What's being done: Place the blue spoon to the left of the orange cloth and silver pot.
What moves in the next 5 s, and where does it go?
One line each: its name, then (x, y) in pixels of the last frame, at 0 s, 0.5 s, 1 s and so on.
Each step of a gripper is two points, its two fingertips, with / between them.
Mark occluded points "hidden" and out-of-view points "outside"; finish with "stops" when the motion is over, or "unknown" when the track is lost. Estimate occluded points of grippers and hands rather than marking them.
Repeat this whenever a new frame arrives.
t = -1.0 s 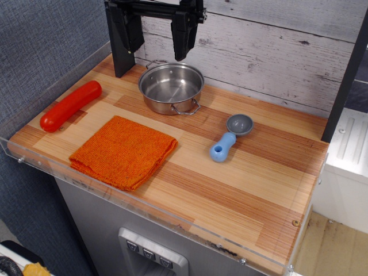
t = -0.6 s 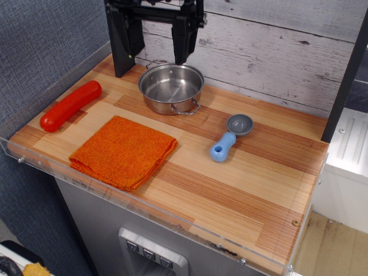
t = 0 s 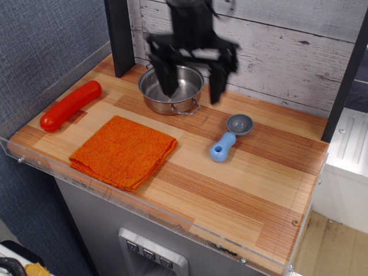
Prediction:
blue-handled spoon with gray bowl: (231, 137) (231, 137) (231, 137) (223, 117) (214, 98) (127, 86) (103, 101) (112, 103) (118, 105) stops
orange folded cloth: (123, 152) (123, 152) (123, 152) (123, 152) (123, 152) (123, 152) (123, 152) (128, 153) (132, 152) stops
black robot gripper: (170, 96)/(214, 104) (183, 121)/(224, 132) (197, 146)/(233, 160) (194, 133)/(223, 143) (191, 120)/(213, 126) (102, 107)/(123, 113) (79, 120)/(98, 124) (86, 119)/(111, 124) (86, 110)/(119, 118) (84, 73)/(123, 81) (87, 71)/(127, 79)

